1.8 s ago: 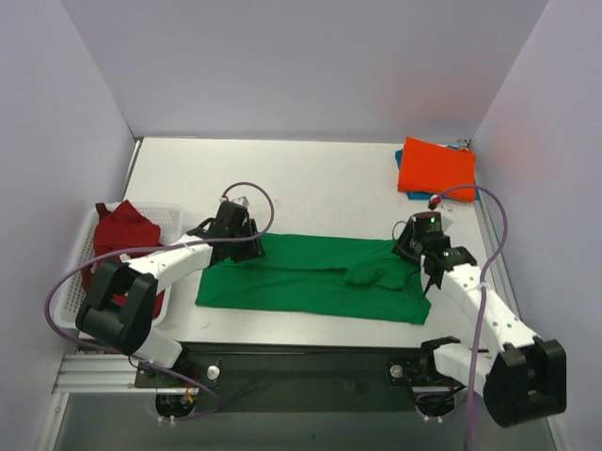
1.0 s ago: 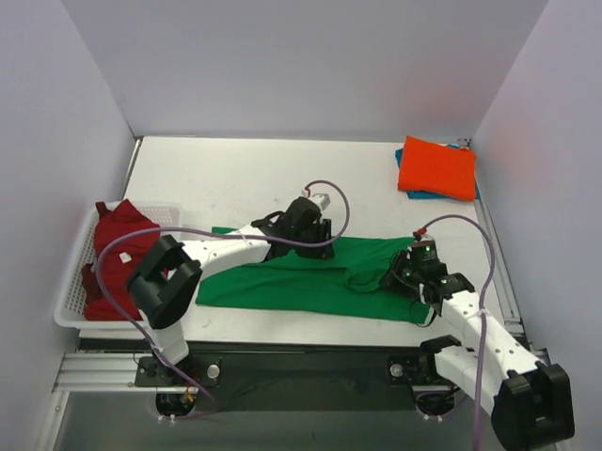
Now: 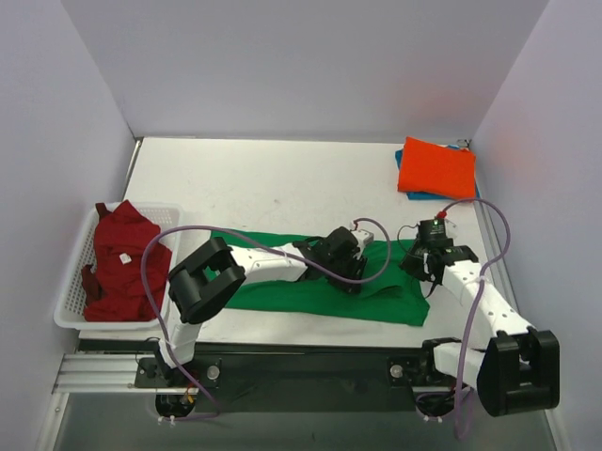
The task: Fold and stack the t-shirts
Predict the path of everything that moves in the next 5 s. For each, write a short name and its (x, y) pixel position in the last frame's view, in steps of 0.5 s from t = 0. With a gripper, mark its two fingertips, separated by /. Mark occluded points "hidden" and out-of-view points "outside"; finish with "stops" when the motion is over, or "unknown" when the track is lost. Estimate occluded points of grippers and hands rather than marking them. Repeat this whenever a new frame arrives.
green t-shirt: (313, 278) (313, 278) (312, 277) (310, 277) (310, 275) (301, 280) (294, 281) (293, 280) (299, 272) (316, 251) (327, 238)
robot's left gripper: (351, 285)/(360, 290) (344, 274)/(353, 278) (346, 257)/(356, 261) (286, 259)/(296, 259) (267, 276)/(274, 275) (285, 298)/(291, 298) (305, 279)/(314, 278) (289, 296)/(297, 298) (296, 309)/(302, 310) (339, 267)/(345, 267) (335, 246)/(346, 245)
robot's right gripper: (402, 268)/(406, 270) (388, 285)/(391, 287) (384, 295)/(386, 297) (377, 293)/(378, 294) (374, 298)/(375, 299) (362, 246)/(364, 246) (324, 205)/(333, 205) (346, 220)/(347, 221) (345, 221)/(346, 221) (337, 180)/(346, 183) (343, 157)/(358, 162)

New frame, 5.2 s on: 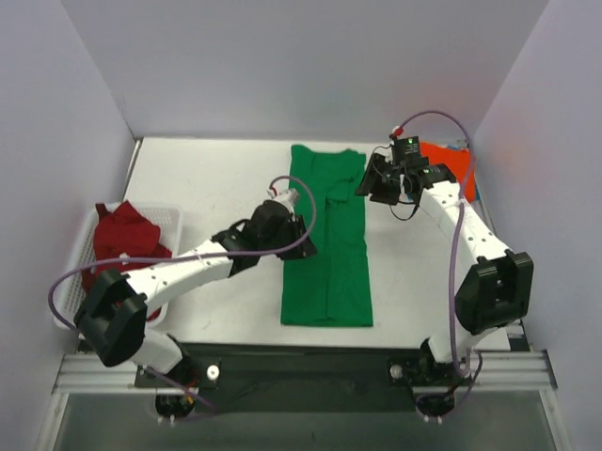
green t-shirt: (327, 238) (327, 238) (327, 238) (327, 238) (328, 246) (330, 258) (330, 238) (330, 229) (330, 222) (329, 218) (332, 216)
robot's left gripper: (309, 250)/(317, 249) (273, 302)/(288, 302) (275, 316)/(288, 317) (283, 319)/(290, 319) (285, 325)/(285, 325) (282, 339)/(282, 339) (293, 290)/(293, 290) (301, 243)/(301, 243) (301, 224)/(302, 224) (300, 214)/(300, 214) (297, 212)/(300, 211)
robot's right gripper: (356, 194)/(368, 198) (353, 298)/(362, 299) (370, 312)/(380, 316) (367, 314)/(374, 319) (367, 329)/(367, 329) (369, 344)/(369, 344) (363, 296)/(363, 296) (360, 251)/(360, 251) (359, 226)/(359, 226) (367, 222)/(367, 222) (369, 217)/(371, 218)

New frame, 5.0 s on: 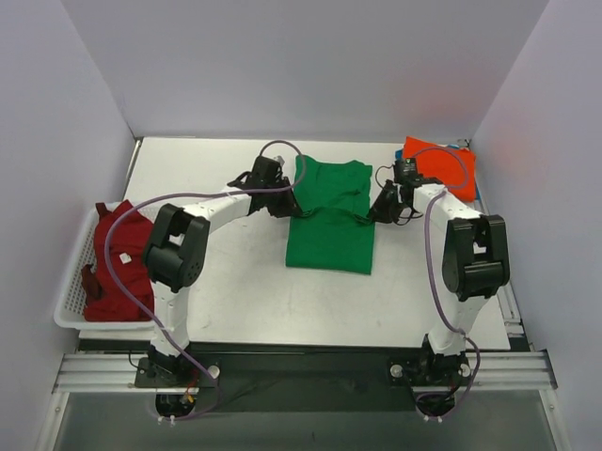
green t-shirt: (332, 216) (332, 216) (332, 216) (329, 221) (323, 247) (313, 262) stops
robot's left gripper: (296, 212)/(301, 210) (295, 206)/(300, 204) (323, 214)/(326, 213) (318, 221)/(319, 220) (307, 254)/(308, 254) (295, 264)/(297, 264) (279, 252)/(281, 252) (267, 263)/(271, 262) (274, 300)/(279, 300) (270, 316)/(274, 316) (255, 321)/(268, 318)
robot's right gripper: (369, 216)/(371, 218) (368, 208)/(375, 212) (344, 210)/(349, 211) (342, 217)/(347, 218) (335, 247)/(340, 248) (329, 252)/(336, 253) (306, 254)/(312, 254) (304, 248)/(310, 248) (340, 296)/(346, 296) (353, 319)/(360, 320) (355, 323)/(365, 327)

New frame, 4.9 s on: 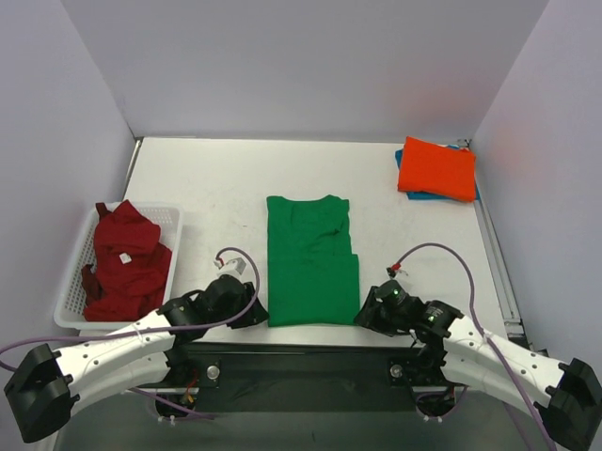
green t-shirt: (313, 262) (313, 263) (313, 263) (313, 269) (311, 284) (309, 267) (309, 252) (307, 245) (304, 239) (301, 235) (299, 234)
robot's left gripper: (256, 317)/(268, 315) (262, 322)/(272, 319) (270, 323)/(277, 321) (272, 322)/(272, 322) (272, 336)/(272, 336) (268, 284)/(268, 284) (268, 230)/(268, 230) (256, 214)/(269, 202) (272, 203)/(275, 201) (266, 215)/(268, 214) (262, 208)/(268, 204)
robot's right gripper: (356, 322)/(364, 325) (349, 322)/(356, 326) (351, 323)/(356, 325) (358, 326)/(358, 326) (362, 335)/(362, 335) (359, 286)/(359, 286) (344, 219)/(344, 219) (335, 201)/(347, 206) (342, 216)/(356, 222) (326, 228)/(336, 231) (335, 232)/(349, 236)

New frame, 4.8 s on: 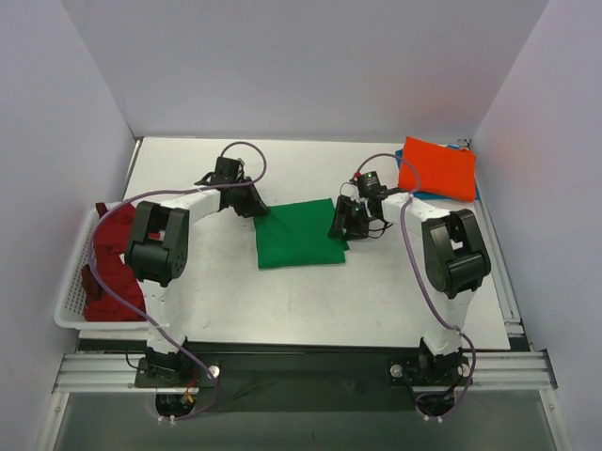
green t-shirt: (299, 234) (299, 234) (298, 234) (331, 218) (378, 187) (406, 167) (425, 154) (431, 155) (441, 162) (446, 166) (447, 166)
robot's left gripper: (262, 212)/(268, 209) (271, 217)/(278, 214) (273, 235)/(280, 232) (264, 241)/(271, 239) (258, 246)/(266, 245) (251, 246)/(259, 245) (253, 250)/(261, 249) (253, 251)/(261, 250) (254, 254)/(261, 253) (254, 253)/(261, 252) (247, 246)/(255, 245)
robot's right gripper: (331, 235)/(342, 238) (335, 222)/(352, 227) (319, 228)/(326, 229) (352, 215)/(353, 215) (402, 164)/(404, 164) (424, 139)/(425, 139) (436, 126)/(437, 126) (446, 132)/(448, 132) (474, 147)/(476, 147) (424, 156)/(454, 152) (380, 182)/(414, 185)

